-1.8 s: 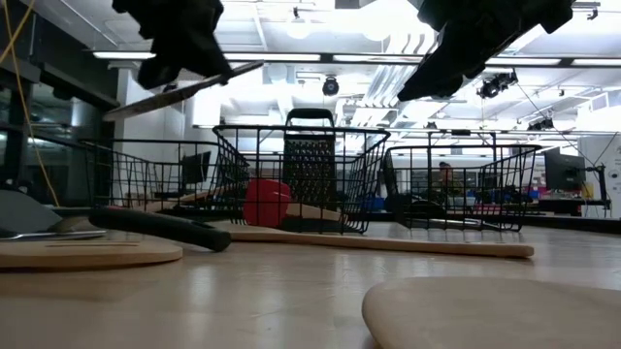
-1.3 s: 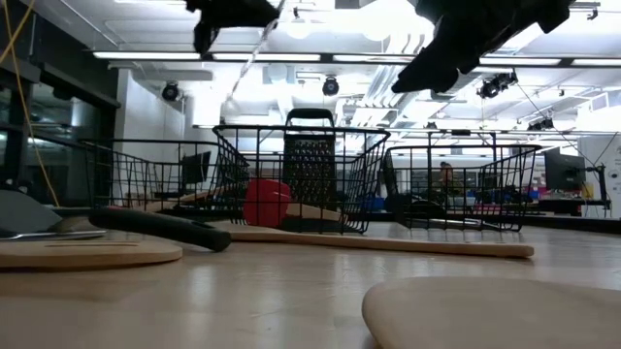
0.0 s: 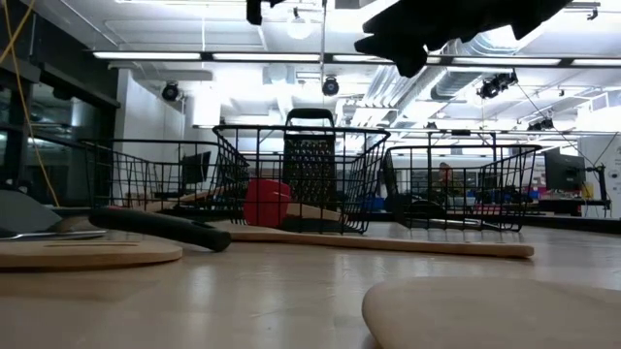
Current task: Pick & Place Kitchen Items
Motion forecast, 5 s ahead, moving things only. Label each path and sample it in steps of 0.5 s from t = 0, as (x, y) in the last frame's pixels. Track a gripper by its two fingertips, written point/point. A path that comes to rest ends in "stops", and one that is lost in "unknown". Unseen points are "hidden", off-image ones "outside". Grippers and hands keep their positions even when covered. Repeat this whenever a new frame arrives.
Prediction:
silver table knife: (323, 41) (329, 37) (333, 35) (334, 34) (333, 34) (332, 35) (332, 36) (336, 36) (356, 35) (390, 59) (418, 107)
robot's right gripper: (365, 28)/(359, 44) outside/(363, 16) outside outside outside outside outside outside outside (375, 28)/(376, 29) (391, 78)/(392, 79)

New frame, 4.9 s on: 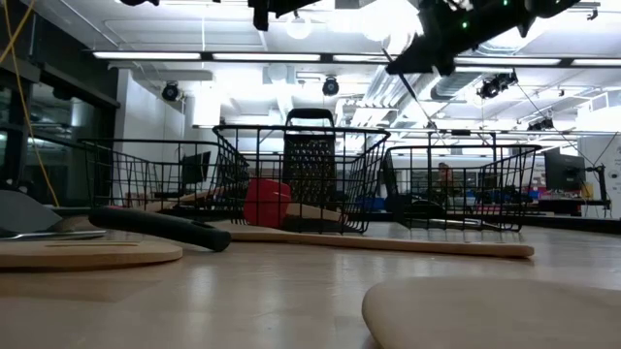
silver table knife: (412, 94) (441, 161) (453, 202) (456, 205) (452, 219) (451, 224) stops
robot's left gripper: outside outside outside outside (328, 2)/outside (284, 45)/(289, 35) (204, 109)/(201, 99) (161, 120)/(147, 112) (125, 143)/(128, 131) (75, 171)/(95, 162) (63, 178)/(108, 164)
robot's right gripper: (389, 70)/(390, 71) (400, 136)/(401, 136) (409, 181)/(410, 182) (419, 189)/(421, 190) (415, 183)/(418, 184) (409, 117)/(411, 119) (417, 70)/(417, 74) (416, 63)/(415, 67) (426, 62)/(425, 66) (432, 55)/(431, 59) (433, 51)/(431, 56)

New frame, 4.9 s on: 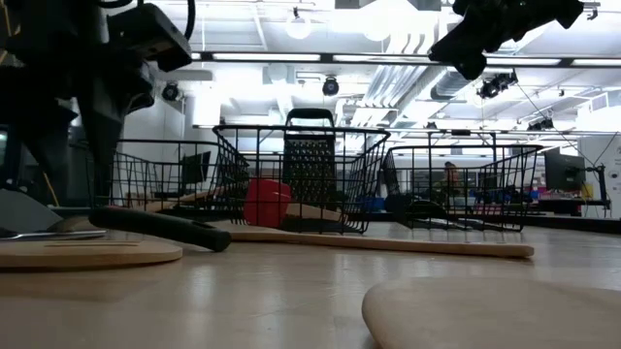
robot's left gripper: (61, 177)/(103, 163) (24, 212)/(76, 204) (14, 230)/(69, 224) outside/(44, 250) outside/(20, 252) outside/(11, 253) outside/(13, 253) outside/(2, 254) outside outside outside

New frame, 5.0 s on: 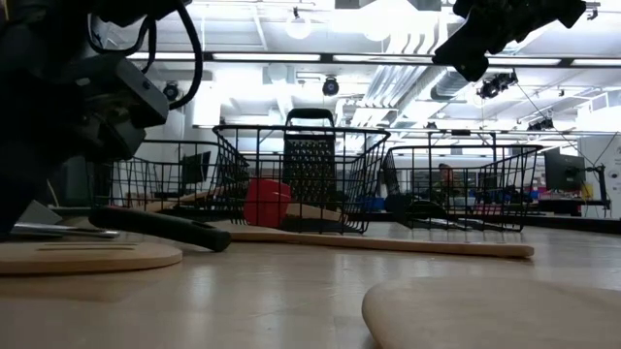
steel kitchen knife: (41, 230) (39, 227) (40, 214) (62, 183) (90, 136) (167, 70) (304, 50) (368, 47) (376, 50) stops
robot's left gripper: outside outside outside outside (86, 128)/(92, 119) (156, 52)/(160, 39) (348, 17)/(348, 8) (385, 4)/(386, 1) (379, 29)/(381, 27) stops
robot's right gripper: (436, 55)/(435, 60) (436, 55)/(435, 60) (436, 55)/(434, 60) (436, 56)/(434, 60) (436, 57)/(434, 62) (436, 58)/(435, 62) (437, 63)/(435, 68) (433, 15)/(427, 21) outside/(390, 10) outside outside

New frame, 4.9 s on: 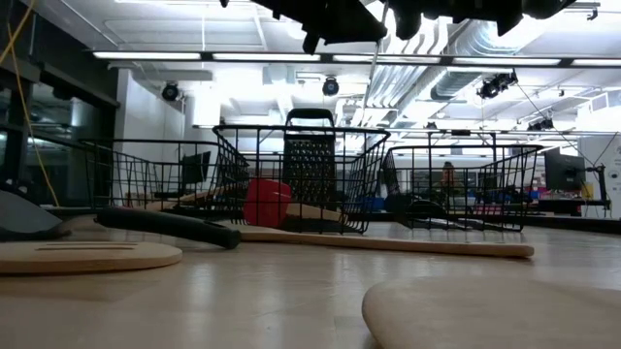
steel kitchen knife: (376, 51) (378, 51) (379, 51) (381, 52) (387, 59) (403, 75) (431, 123) (437, 166) (439, 182) (441, 192) (451, 200)
robot's left gripper: (381, 31)/(382, 29) (380, 32)/(382, 29) (382, 24)/(385, 19) (379, 27)/(389, 15) (360, 23)/(369, 8) (334, 30)/(342, 17) (331, 33)/(341, 20) (329, 37)/(339, 23) stops
robot's right gripper: outside outside outside outside (378, 5)/(378, 6) (397, 28)/(397, 30) (418, 82)/(419, 83) (412, 129)/(413, 130) (411, 151)/(411, 152) (412, 163)/(413, 164) (414, 181)/(415, 181)

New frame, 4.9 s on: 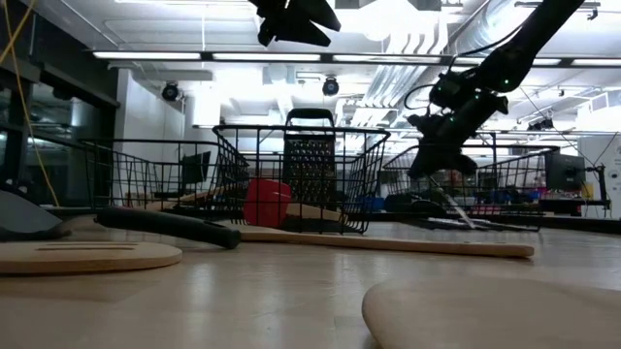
steel kitchen knife: (449, 199) (458, 204) (465, 211) (463, 222) stops
robot's left gripper: (327, 40)/(338, 26) (327, 40)/(338, 27) (327, 41)/(338, 26) (325, 42)/(335, 28) (310, 51)/(320, 38) (282, 73)/(289, 64) (248, 91)/(254, 84) (213, 97)/(213, 90) (156, 131)/(146, 123) (119, 181)/(89, 176) (116, 210)/(70, 208)
robot's right gripper: (413, 176)/(414, 177) (417, 193)/(417, 193) (414, 191)/(417, 193) (409, 174)/(415, 179) (410, 135)/(415, 141) (420, 97)/(423, 104) (426, 72)/(427, 79) (427, 64)/(427, 72) (428, 58)/(426, 66) (428, 52)/(425, 60) (426, 53)/(423, 61)

